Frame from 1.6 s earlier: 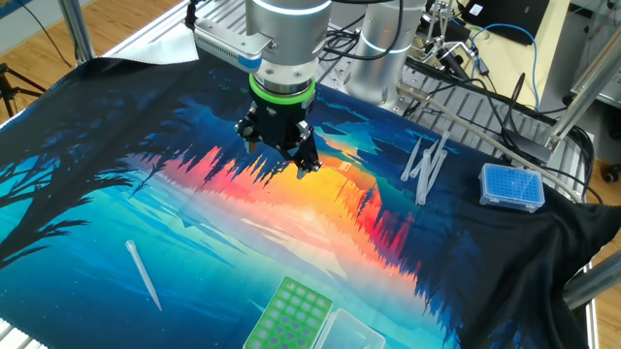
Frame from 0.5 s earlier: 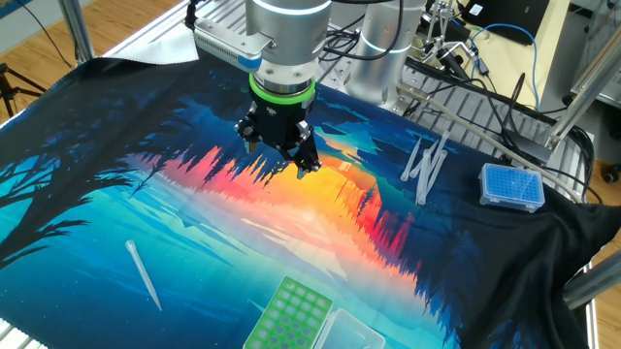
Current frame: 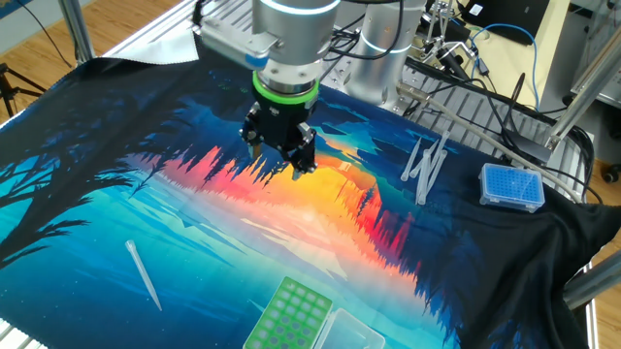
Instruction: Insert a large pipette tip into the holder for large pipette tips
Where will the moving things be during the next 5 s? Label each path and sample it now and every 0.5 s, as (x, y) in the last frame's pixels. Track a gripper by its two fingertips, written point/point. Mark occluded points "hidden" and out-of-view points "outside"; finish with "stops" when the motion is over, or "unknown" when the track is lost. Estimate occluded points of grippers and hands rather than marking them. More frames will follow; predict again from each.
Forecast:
gripper: (299, 174)/(254, 150) (286, 173)/(264, 160) (272, 171)/(270, 169) (253, 179)/(253, 179) (234, 192)/(234, 192) (213, 207)/(213, 207) (191, 218)/(191, 218) (170, 223)/(170, 223) stops

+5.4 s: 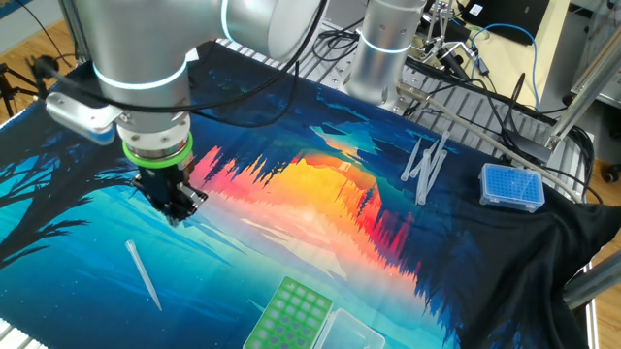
gripper: (175, 222)/(175, 222) (176, 222)/(176, 222) (175, 223)/(175, 223) (174, 225)/(174, 225) (173, 226)/(173, 226) (139, 255)/(139, 255) (142, 250)/(142, 250) (141, 251)/(141, 251) (142, 251)/(142, 251) (146, 247)/(146, 247) (147, 246)/(147, 246)

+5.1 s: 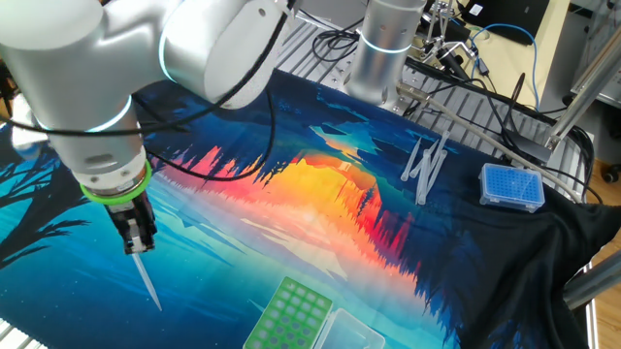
gripper: (147, 246)/(147, 246) (150, 246)/(150, 246) (157, 250)/(157, 250) (159, 249)/(159, 249) (160, 243)/(160, 243) (157, 242)/(157, 242) (143, 248)/(143, 248) (112, 263)/(112, 263) (102, 265)/(102, 265) stops

